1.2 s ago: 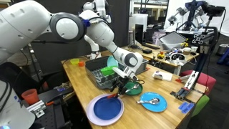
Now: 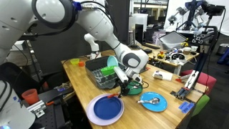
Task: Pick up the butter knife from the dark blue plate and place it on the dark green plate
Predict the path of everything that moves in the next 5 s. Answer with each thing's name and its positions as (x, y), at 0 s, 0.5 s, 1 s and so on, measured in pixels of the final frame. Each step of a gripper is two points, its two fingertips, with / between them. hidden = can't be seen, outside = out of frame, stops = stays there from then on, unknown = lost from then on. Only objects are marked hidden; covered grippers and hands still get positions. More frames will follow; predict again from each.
gripper: (119, 98)/(114, 89) (111, 100)/(107, 90) (105, 99)/(101, 89) (103, 99)/(99, 88) stops

